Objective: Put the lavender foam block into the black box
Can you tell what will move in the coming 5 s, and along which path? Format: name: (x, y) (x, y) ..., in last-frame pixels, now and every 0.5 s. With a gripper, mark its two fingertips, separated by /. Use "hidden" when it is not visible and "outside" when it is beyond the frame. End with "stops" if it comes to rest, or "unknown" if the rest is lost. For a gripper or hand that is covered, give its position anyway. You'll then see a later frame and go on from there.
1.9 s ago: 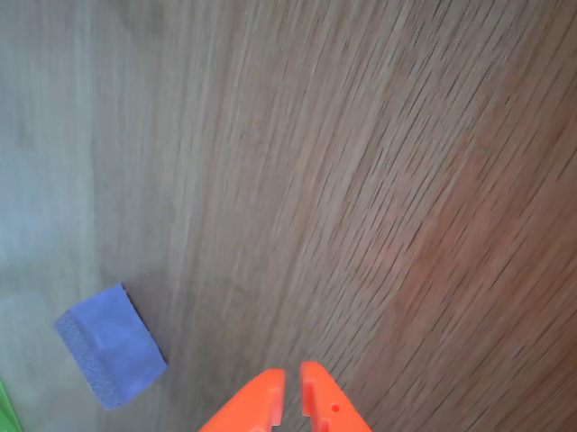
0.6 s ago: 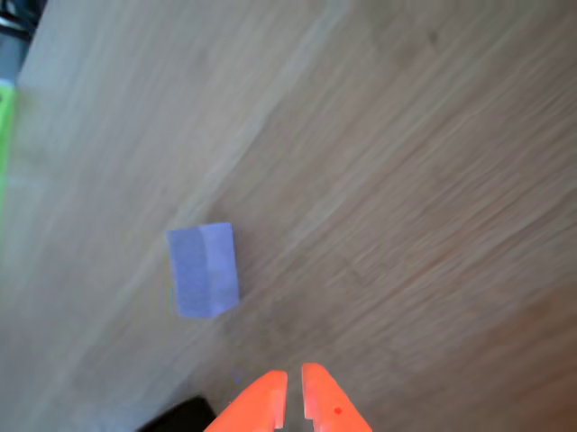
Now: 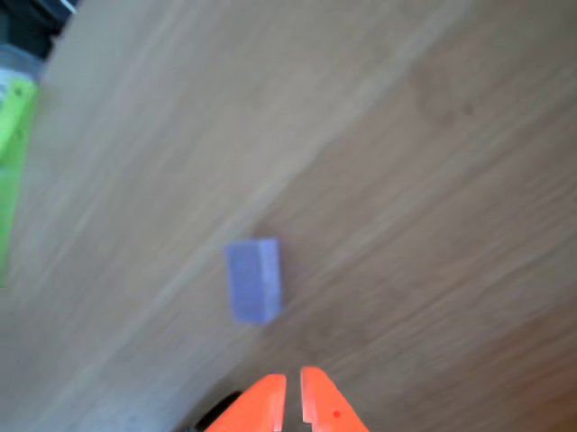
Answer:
lavender foam block: (254, 280) (280, 293) (258, 258) (257, 248) (270, 254) (283, 260) (283, 267) (275, 274) (266, 275) (258, 275) (242, 274)
orange gripper: (282, 375)/(306, 367) (266, 370)/(305, 365) (278, 370)/(306, 363) (283, 371)/(306, 363) (283, 373)/(306, 365) (282, 375)/(305, 366) (282, 376)/(305, 368) (283, 376)/(306, 369) (230, 374)/(306, 367) (163, 372)/(306, 365) (112, 370)/(306, 363)

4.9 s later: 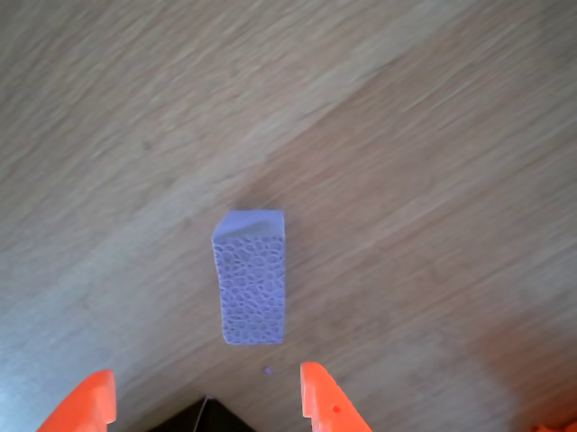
lavender foam block: (251, 275) (209, 270) (204, 267) (205, 282) (215, 326) (248, 343) (268, 352) (268, 352) (266, 346) (261, 333) (256, 321)
orange gripper: (109, 370)/(306, 363) (122, 368)/(306, 362) (125, 367)/(306, 363) (131, 367)/(306, 364) (140, 367)/(306, 365) (185, 368)/(306, 363) (213, 368)/(306, 362) (213, 367)/(306, 361) (220, 366)/(305, 360) (239, 365)/(305, 359) (258, 363)/(304, 358)

